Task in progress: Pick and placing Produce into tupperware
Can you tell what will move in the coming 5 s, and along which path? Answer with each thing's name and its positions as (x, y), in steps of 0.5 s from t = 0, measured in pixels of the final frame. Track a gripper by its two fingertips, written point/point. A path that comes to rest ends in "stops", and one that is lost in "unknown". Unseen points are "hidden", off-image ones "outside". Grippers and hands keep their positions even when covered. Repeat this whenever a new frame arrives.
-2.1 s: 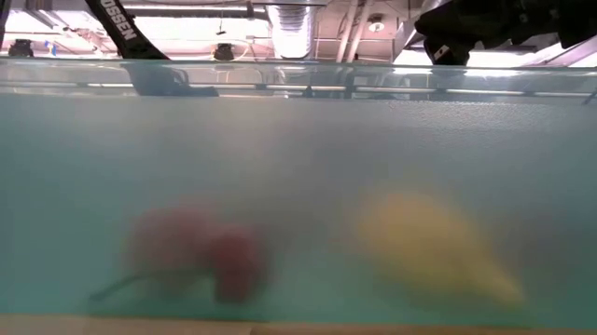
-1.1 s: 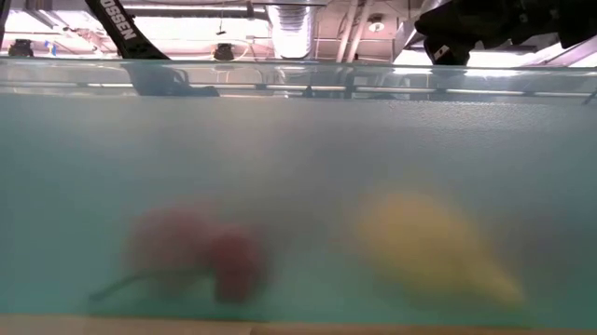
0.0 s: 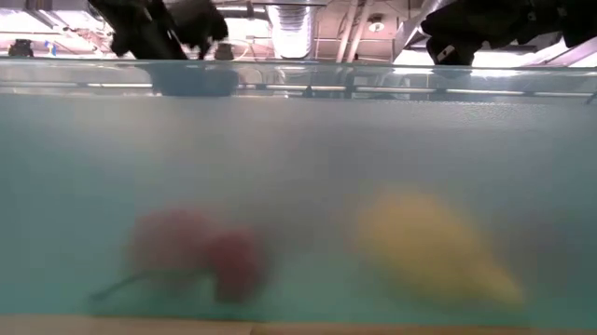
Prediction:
pinkish-orange peach: hidden hidden (224, 11) (241, 49) hidden hidden hidden hidden hidden hidden hidden
dark red round fruit: (236, 264) (241, 264) (246, 264) (247, 264) (273, 266) stops
pinkish-red produce: (172, 242) (183, 243) (193, 244) (221, 242) (227, 238) stops
left gripper: (191, 130)/(219, 126) (200, 78)/(225, 79) (209, 25)/(231, 33) (239, 39)/(240, 61) (258, 41)/(263, 89) (257, 97)/(283, 84) (216, 61)/(234, 53) (188, 93)/(213, 86) (160, 124)/(191, 119) (161, 145)/(190, 141) (159, 162)/(187, 159)
right gripper: (420, 24)/(423, 28) (418, 28)/(421, 31) (416, 31)/(419, 35) (416, 34)/(419, 38) (416, 34)/(419, 38) (416, 34)/(419, 38) (417, 33)/(420, 37) (416, 31)/(419, 35) (415, 28)/(418, 32) (417, 29)/(419, 32) (430, 16)/(432, 20)

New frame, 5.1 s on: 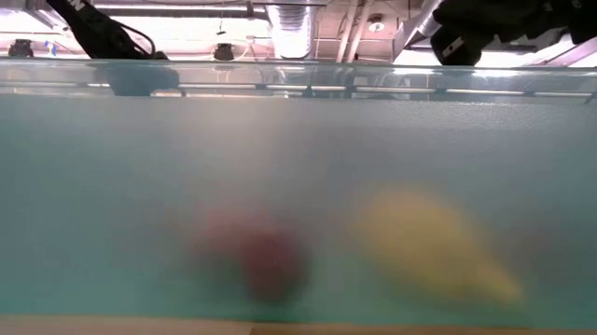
left gripper: (159, 166)/(187, 163) (154, 169)/(182, 166) (159, 169)/(187, 165) (163, 167)/(191, 164) (173, 167)/(201, 164) (182, 186)/(210, 182) (177, 191)/(205, 186) (165, 191)/(193, 186) (159, 191)/(187, 186) stops
right gripper: (433, 13)/(436, 17) (415, 48)/(418, 52) (407, 51)/(410, 54) (403, 54)/(406, 58) (408, 36)/(410, 40) (419, 12)/(422, 16) (430, 1)/(433, 5) outside outside outside outside

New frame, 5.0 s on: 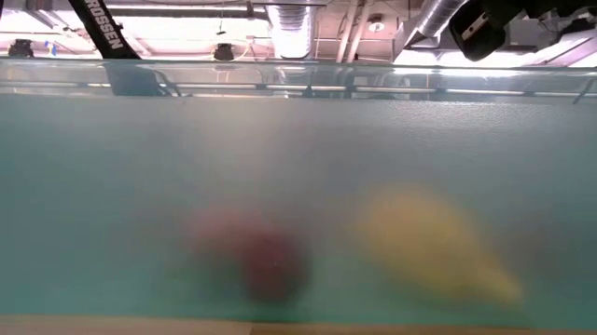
left gripper: (159, 191)/(187, 186) (163, 187)/(191, 182) (173, 176)/(201, 172) (172, 167)/(200, 162) (168, 160)/(196, 155) (168, 153)/(196, 148) (169, 152)/(197, 147) (175, 164)/(203, 160) (185, 171)/(213, 166) (211, 177)/(239, 174) (230, 185)/(258, 183)

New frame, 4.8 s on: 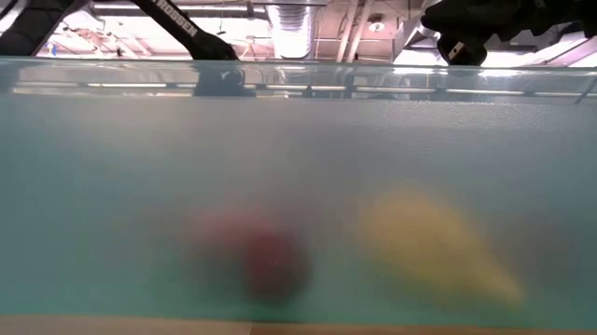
left gripper: (229, 181)/(257, 179) (225, 189)/(253, 186) (218, 195)/(246, 192) (212, 201)/(240, 198) (209, 206)/(236, 203) (207, 211)/(232, 208) (206, 213)/(225, 211) (205, 207)/(222, 205) (204, 179)/(222, 177) (191, 140)/(213, 138) (227, 114)/(251, 112)

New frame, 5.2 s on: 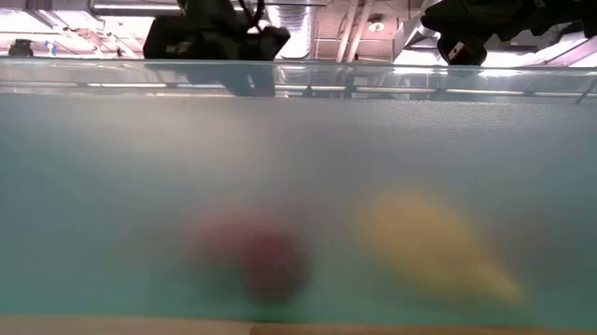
small bright red fruit: hidden (285, 67) (353, 80) (369, 93) hidden hidden hidden hidden hidden hidden hidden
left gripper: (241, 104)/(266, 102) (269, 78)/(301, 67) (336, 86)/(370, 74) (337, 100)/(385, 96) (299, 103)/(356, 105) (259, 103)/(299, 107) (230, 114)/(266, 117) (218, 106)/(241, 106) (219, 106)/(241, 105) (240, 112)/(264, 111) (209, 99)/(235, 99)
right gripper: (421, 20)/(424, 23) (423, 26)/(425, 30) (425, 36)/(428, 40) (426, 39)/(429, 43) stops

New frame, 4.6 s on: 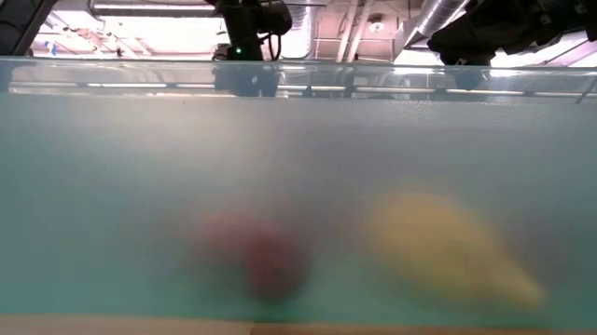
left gripper: (244, 114)/(269, 112) (200, 96)/(227, 96) (193, 95)/(217, 96) (209, 103)/(230, 103) (206, 122)/(231, 122) (201, 135)/(228, 133) (197, 147)/(225, 142) (194, 158)/(222, 154) (192, 167)/(220, 163) stops

